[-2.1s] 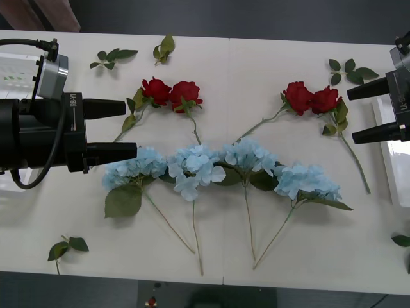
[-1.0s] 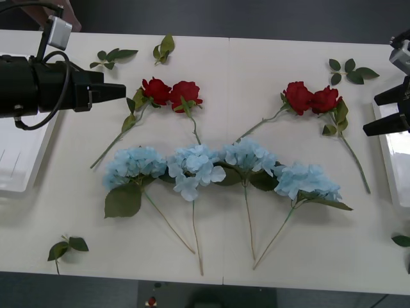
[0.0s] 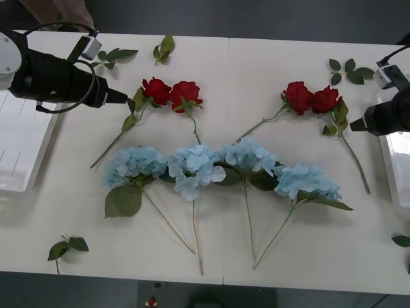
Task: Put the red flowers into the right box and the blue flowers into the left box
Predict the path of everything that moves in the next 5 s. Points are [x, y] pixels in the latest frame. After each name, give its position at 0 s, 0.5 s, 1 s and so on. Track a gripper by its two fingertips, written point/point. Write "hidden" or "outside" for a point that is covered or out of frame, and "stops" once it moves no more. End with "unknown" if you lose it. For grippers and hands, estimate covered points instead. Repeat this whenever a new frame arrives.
red rose: [133, 119] [133, 119] [134, 120] [135, 120] [135, 121] [142, 117] [143, 105] [147, 76] [154, 35] [160, 18] [225, 26]
red rose: [340, 133] [340, 133] [340, 133] [340, 133] [340, 133] [339, 132] [352, 117] [386, 86] [408, 49] hidden hidden
left gripper: [127, 99]/[102, 95] [144, 111]/[119, 107] [156, 120]/[129, 116] [158, 125]/[132, 120] [158, 126]/[135, 122] [144, 120]/[139, 119] [144, 106]/[140, 105] [149, 74]/[143, 73] [163, 27]/[158, 28] outside [228, 0]/[224, 3]
right gripper: [350, 126]/[375, 120] [337, 126]/[362, 122] [328, 128]/[353, 125] [324, 135]/[350, 130] [323, 138]/[348, 133] [335, 134]/[342, 132] [349, 119]/[355, 118] [383, 89]/[389, 89] outside outside outside

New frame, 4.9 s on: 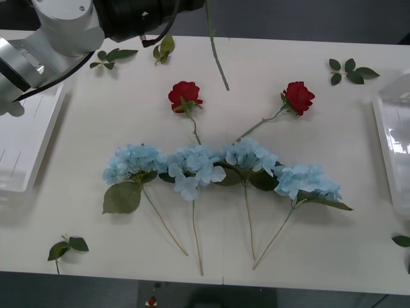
red rose: [211, 24] [282, 32] [328, 41] [337, 50] [337, 50] [336, 50] [336, 50] [336, 50] [333, 48] [342, 44] [373, 33]
left gripper: [213, 0]/[209, 2] [288, 1]/[282, 6] [338, 3]/[331, 9] [352, 6]/[343, 13] [351, 6]/[342, 13] [351, 6]/[342, 13] [351, 6]/[342, 13] [351, 6]/[342, 13] [348, 7]/[340, 13] [366, 3]/[336, 22] [348, 1]/[316, 19]
right gripper: outside outside outside outside outside [371, 68]/[380, 79] [343, 62]/[353, 63] [327, 63]/[324, 67] [324, 64]/[324, 66] [332, 56]/[332, 60] outside

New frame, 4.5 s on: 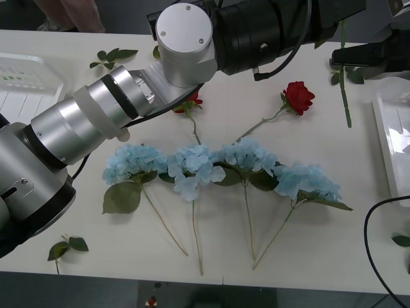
red rose: [342, 44] [373, 33] [404, 22] hidden hidden hidden hidden hidden hidden hidden hidden
blue hydrangea: [141, 190] [141, 190] [141, 190] [141, 190] [141, 190] [141, 190] [141, 190] [141, 190] [140, 190] [136, 190] [99, 160]
left gripper: [366, 3]/[336, 22] [348, 1]/[316, 19] [330, 0]/[295, 15] [211, 35]/[195, 55] [142, 116]/[120, 133] [143, 152]/[115, 169] [159, 179]/[129, 188] [167, 181]/[135, 187] [157, 192]/[130, 193] [144, 191]/[132, 191] outside
right gripper: [332, 56]/[332, 60] outside outside outside outside outside outside outside outside [313, 174]/[340, 179] [301, 185]/[328, 191]

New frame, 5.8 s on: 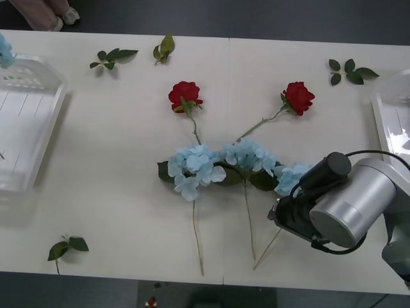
blue hydrangea: [3, 80] [4, 89] [6, 97] [8, 106] [8, 106] [8, 106] hidden hidden hidden hidden [8, 106]
blue hydrangea: [302, 206] [300, 207] [299, 208] [298, 209] [297, 209] [297, 209] [299, 198] [298, 164] [288, 110] [276, 68] [262, 46]
left gripper: outside outside outside outside outside [99, 83]/[75, 89] [138, 104]/[114, 108] [151, 103]/[126, 108] [157, 98]/[133, 109] [182, 101]/[156, 114] [235, 116]/[203, 126]
right gripper: [268, 216]/[296, 221] [265, 218]/[294, 224] [261, 220]/[293, 227] [258, 222]/[291, 230] [268, 223]/[287, 228] [279, 222]/[285, 225] [288, 213]/[294, 215] [297, 188]/[303, 189] [284, 147]/[289, 148] [269, 110]/[273, 111] [249, 78]/[253, 79]

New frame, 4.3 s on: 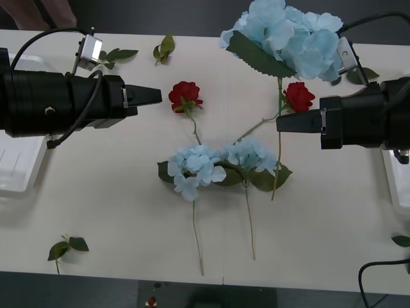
blue hydrangea: [282, 77] [268, 55] [259, 42] [259, 42] [268, 42] [193, 28] [89, 21] hidden hidden [12, 132] [12, 137]
left gripper: [161, 96]/[137, 110] [214, 110]/[184, 121] [249, 118]/[218, 131] [258, 117]/[231, 139] [253, 119]/[246, 124] [200, 87]/[193, 91] [114, 70]/[108, 74] outside outside outside outside
right gripper: [277, 123]/[281, 124] [257, 91]/[261, 92] [245, 71]/[249, 73] [245, 71]/[249, 73] [245, 71]/[249, 73] [243, 73]/[249, 72] [248, 70]/[254, 68] [264, 66]/[280, 72] [270, 73]/[298, 88] [265, 85]/[295, 111] [263, 93]/[290, 123]

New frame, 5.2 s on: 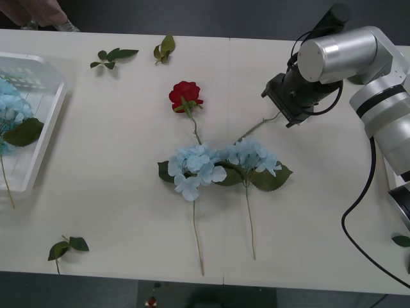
red rose: [274, 114] [274, 114] [274, 114] [274, 114] [278, 121] [283, 129] [287, 118] [296, 98] [351, 78] [406, 59] hidden
blue hydrangea: [197, 196] [197, 196] [197, 196] [197, 196] [197, 196] [198, 196] [200, 196] [200, 196] [196, 194] [193, 192] [163, 154]
blue hydrangea: [250, 187] [250, 187] [250, 187] [250, 187] [253, 188] [266, 202] [269, 205] stops
left gripper: outside outside outside [117, 136]/[95, 141] [163, 161]/[139, 163] [188, 185]/[163, 185] [206, 193]/[180, 194] [214, 193]/[185, 196] [203, 194]/[186, 195] [193, 195]/[187, 195] [161, 157]/[156, 157]
right gripper: [262, 96]/[288, 126] [259, 110]/[284, 137] [258, 115]/[283, 141] [258, 120]/[282, 146] [263, 125]/[276, 140] [267, 131]/[273, 136] [270, 123]/[275, 127] [279, 103]/[283, 107] [341, 87]/[346, 90] [403, 71]/[408, 73] outside

